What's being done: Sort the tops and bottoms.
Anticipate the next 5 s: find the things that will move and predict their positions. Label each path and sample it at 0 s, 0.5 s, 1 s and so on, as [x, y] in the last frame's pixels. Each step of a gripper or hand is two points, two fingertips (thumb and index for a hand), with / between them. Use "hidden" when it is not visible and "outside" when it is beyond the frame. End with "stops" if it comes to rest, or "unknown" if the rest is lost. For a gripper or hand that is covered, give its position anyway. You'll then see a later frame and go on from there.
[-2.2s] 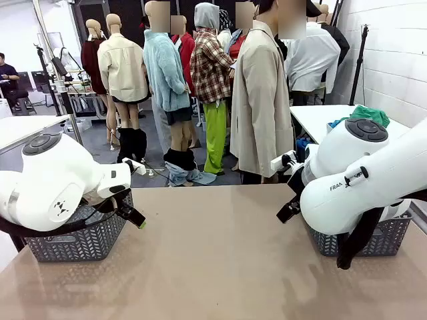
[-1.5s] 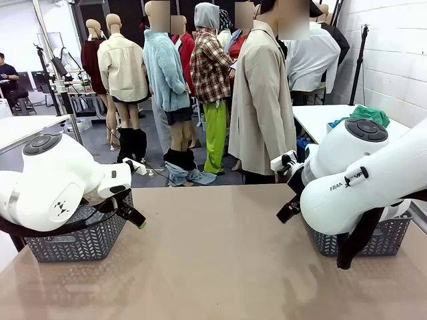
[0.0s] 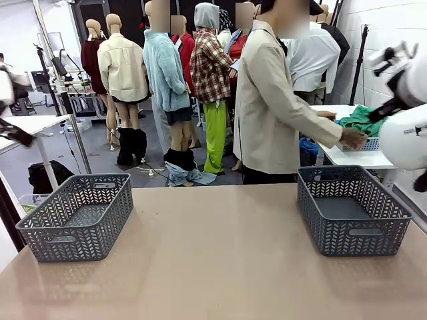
translucent white plastic basket: [356, 136] [347, 132] [313, 130] [266, 140] [220, 155] [216, 168] [213, 180] [210, 193] [207, 163] [205, 129] [195, 141]
blue shirt: [358, 139] [349, 134] [313, 133] [263, 142] [215, 157] [211, 172] [208, 187] [204, 201] [199, 202] [195, 204] [195, 204]
light blue garment: [342, 125] hidden [320, 125] [291, 132] [244, 145] [242, 164] [241, 183] [240, 201] [246, 214] [250, 224] [250, 224]
green garment: [365, 121] [355, 116] [315, 112] [262, 120] [211, 135] [203, 164] [194, 194] [185, 224] [182, 224] stops
hand on the left: [364, 135]/[368, 140] [352, 130]/[356, 136] [295, 125]/[298, 131] [233, 131]/[236, 139] [185, 142]/[185, 154] [177, 157]/[177, 168] [169, 172]/[170, 182] [161, 187]/[163, 197] [157, 155]/[161, 167] [151, 110]/[165, 131] [152, 130]/[165, 136]
hand on the right: [335, 114]/[336, 119] [330, 109]/[334, 114] outside outside [253, 127]/[256, 145] [253, 143]/[257, 161] [252, 160]/[258, 178] [252, 177]/[258, 194] [257, 147]/[255, 168] [265, 110]/[250, 130] [234, 126]/[234, 136]
robot's left gripper: [39, 145]/[6, 130] outside outside stops
robot's right gripper: [407, 99]/[372, 118] outside stops

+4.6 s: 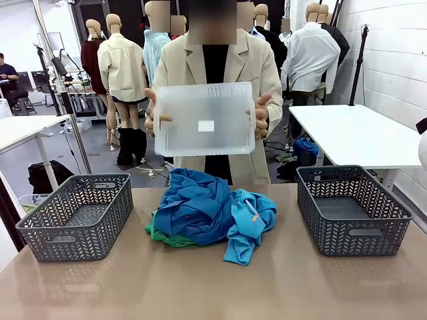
translucent white plastic basket: [205, 119] [192, 147] [193, 151] [205, 151] [267, 136] [318, 136] [347, 139] stops
hand on the left: [147, 91]/[170, 119] [153, 139]/[164, 141] [153, 142]/[164, 144] [168, 142]/[178, 146] [243, 132]/[246, 137] [322, 134]/[325, 140] [353, 141]/[357, 147] [258, 167]/[258, 173] [176, 188]/[173, 196] [174, 188]/[171, 195] [177, 188]/[175, 195]
hand on the right: [270, 96]/[246, 112] [225, 133]/[231, 142] [227, 137]/[232, 145] [234, 138]/[242, 144] [268, 122]/[288, 125] [312, 119]/[325, 122] [333, 121]/[338, 120] [303, 153]/[308, 152] [272, 182]/[278, 188] [260, 184]/[265, 191] [261, 186]/[265, 193]
robot's left gripper: outside outside outside outside outside outside outside outside outside outside [16, 149]/outside

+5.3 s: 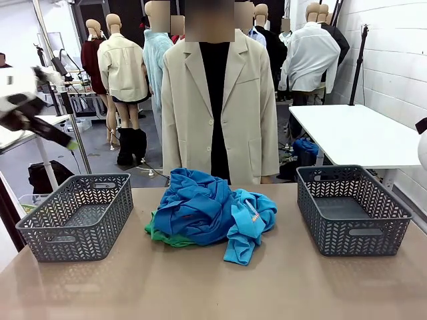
blue shirt: [195, 204] [195, 204] [195, 204] [195, 204] [195, 204] [195, 204] [195, 204] [194, 203] [193, 198] [191, 191] [186, 155]
robot's left gripper: [71, 147]/[48, 135] [126, 176]/[107, 167] [135, 177]/[115, 170] [171, 185]/[152, 178] [185, 185]/[169, 179] [187, 186]/[172, 181] [186, 187]/[176, 184] [186, 185]/[183, 184] [187, 182]/[186, 182] [185, 145]/[184, 145] [190, 71]/[190, 71]

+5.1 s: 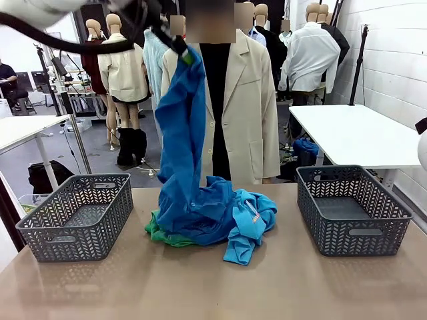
blue shirt: [185, 148] [207, 121] [228, 93] [202, 97] [225, 97] [213, 97] [219, 97] [204, 93] [132, 80] [131, 75] [155, 84]
hand on the left: outside outside [179, 188]/[175, 195] outside [108, 147]/[97, 155] [81, 142]/[72, 149] [88, 140]/[79, 146] [95, 137]/[86, 143] [98, 134]/[89, 139] stops
hand on the right: [263, 187]/[267, 193] [263, 187]/[267, 193] [263, 187]/[267, 193] [263, 187]/[267, 193] [260, 186]/[264, 193] [252, 183]/[256, 190] [252, 183]/[256, 190] [255, 183]/[259, 190] stops
robot's left gripper: [193, 56]/[193, 55] outside outside outside outside outside outside outside outside outside outside

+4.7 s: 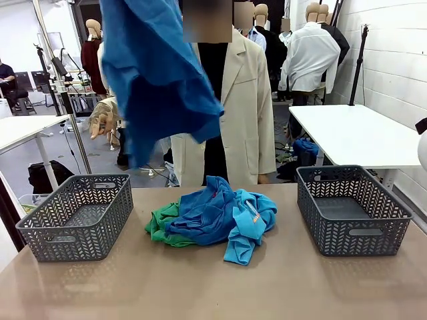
blue shirt: [157, 76] [153, 89] [98, 98] [54, 110] [51, 134] [48, 158] [51, 185] [56, 201] [57, 208] stops
robot's left gripper: outside outside outside outside [11, 49]/[9, 49] [13, 52]/[12, 52] [39, 99]/[38, 99] [54, 160]/[53, 160] [59, 194]/[58, 194] [66, 188]/[57, 187] [65, 156]/[45, 153]

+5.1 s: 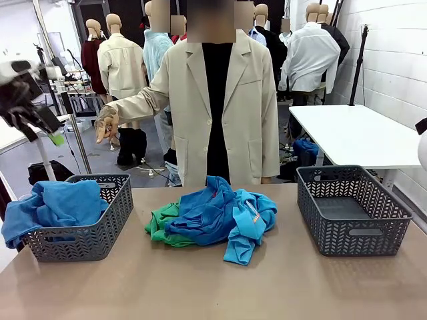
hand on the left: [105, 136]/[97, 143] [105, 135]/[96, 142] [120, 145]/[113, 154] [148, 164]/[142, 173] [180, 187]/[176, 195] stops
robot's left gripper: [61, 147]/[39, 144] [63, 152]/[40, 148] [63, 151]/[40, 147] [63, 151]/[40, 147] [36, 134]/[8, 129] outside stops
robot's right gripper: outside outside outside outside [330, 106]/[303, 118] [264, 129]/[241, 137] [285, 163]/[267, 174] [276, 194]/[262, 208] [257, 206]/[243, 220] [255, 211]/[242, 223] [257, 217]/[244, 228]

